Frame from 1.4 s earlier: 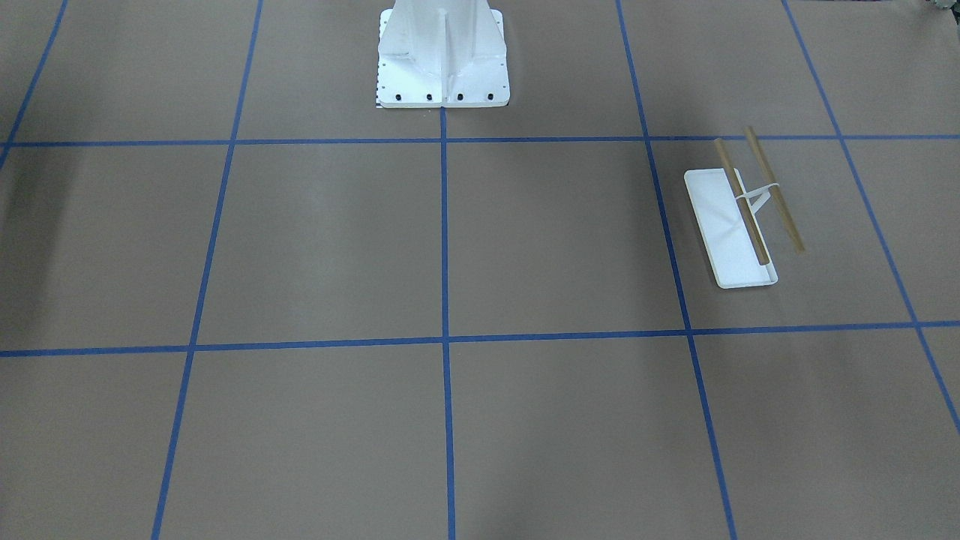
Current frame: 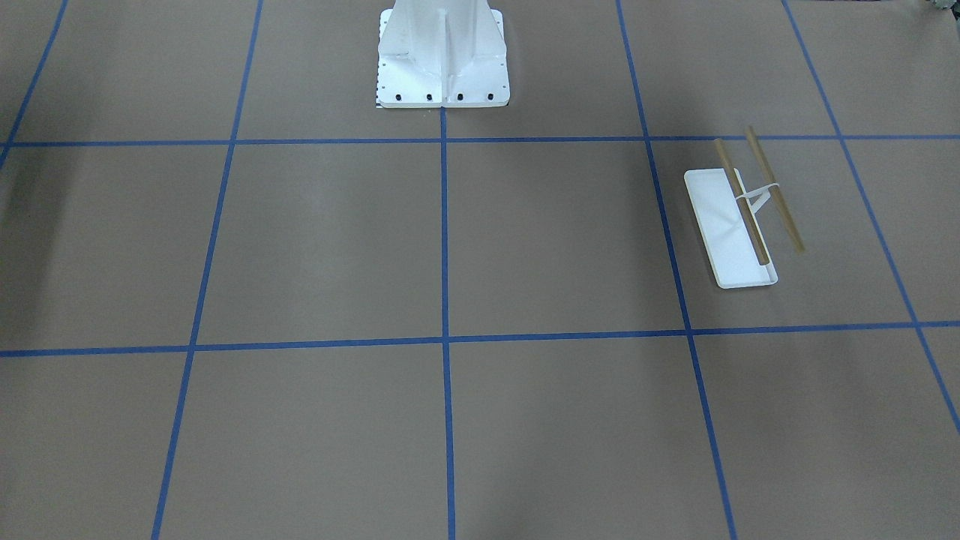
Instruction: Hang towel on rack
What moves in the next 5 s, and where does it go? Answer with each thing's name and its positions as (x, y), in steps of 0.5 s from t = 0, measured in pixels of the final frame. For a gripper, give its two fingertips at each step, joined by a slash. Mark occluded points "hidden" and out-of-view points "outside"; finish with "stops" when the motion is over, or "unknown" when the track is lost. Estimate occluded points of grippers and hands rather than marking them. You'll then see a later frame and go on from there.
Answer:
robot's left gripper: outside outside outside outside outside outside/(929, 241) (937, 259)/(880, 265) (918, 266)/(861, 272) (901, 268)/(844, 274) (899, 269)/(842, 274) (854, 271)/(799, 277)

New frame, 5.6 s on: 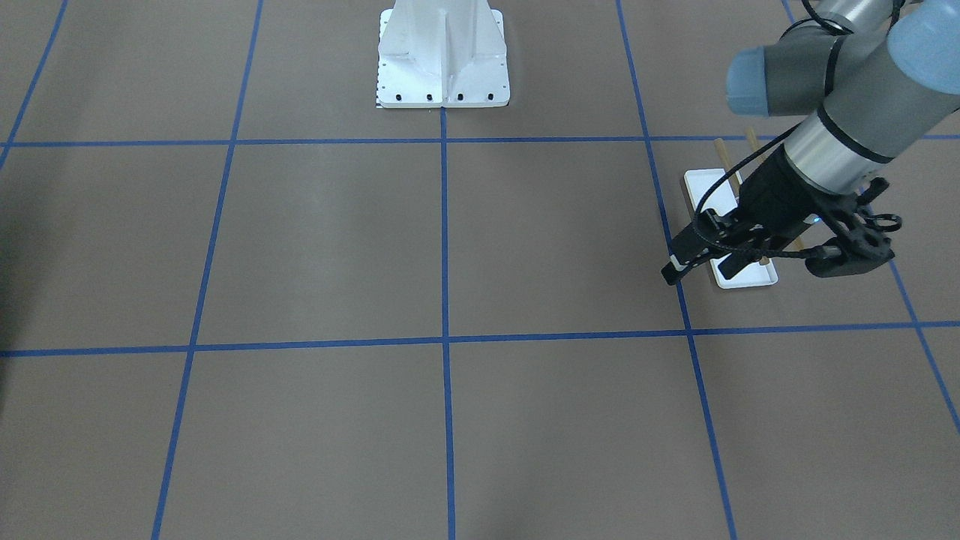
grey and blue towel: hidden (57, 381) (163, 326) (283, 263) (364, 219) (369, 212) (365, 213) (360, 214) (362, 214) (385, 216) (461, 220)
robot's left gripper: (723, 275)/(671, 279) (626, 274)/(576, 280) (523, 261)/(474, 267) (463, 243)/(411, 244) (426, 234)/(372, 234) (411, 228)/(359, 229) (402, 223)/(357, 222) (386, 217)/(357, 216) (379, 212)/(356, 212) (370, 205)/(370, 205) (385, 207)/(384, 206)
robot's right gripper: outside outside (238, 231)/(237, 232) (359, 194)/(358, 195) (370, 168)/(368, 168) (375, 159)/(374, 160) (370, 160)/(369, 161) (370, 160)/(368, 161) (370, 159)/(369, 160) (365, 157)/(364, 157) (351, 140)/(328, 156)

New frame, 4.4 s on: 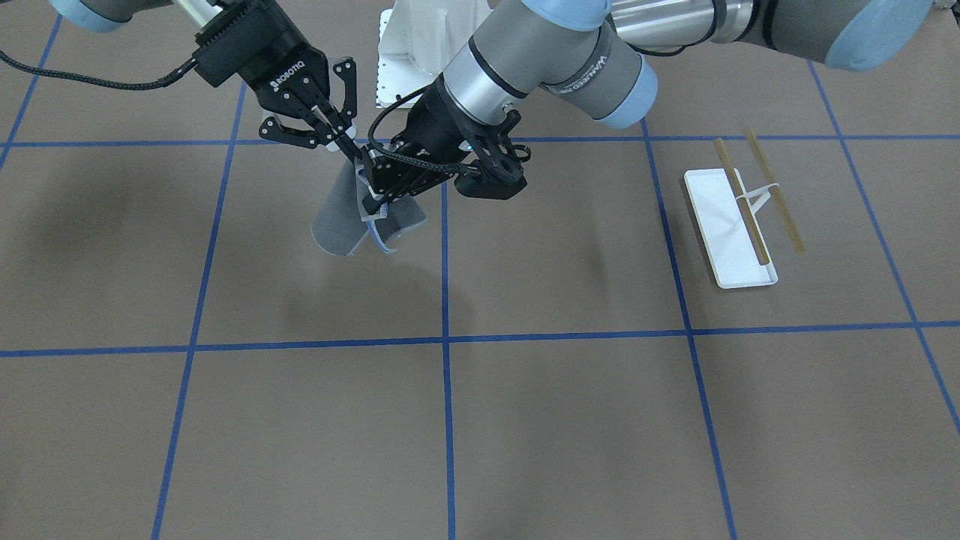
grey and blue towel: (363, 214) (439, 219) (515, 223) (591, 228) (694, 224) (731, 216) (750, 206) stops
robot's left gripper: (370, 209)/(368, 208) (376, 205)/(375, 205) (445, 209)/(444, 209) (595, 191)/(594, 191) (739, 183)/(738, 183) (789, 184)/(789, 184) (823, 187)/(822, 187) (845, 186)/(844, 186) (877, 206)/(864, 209) (952, 216)/(915, 220) outside
robot's right gripper: (368, 159)/(367, 160) (360, 147)/(347, 157) (264, 127)/(206, 154) (89, 138)/(4, 154) outside outside outside outside outside outside outside

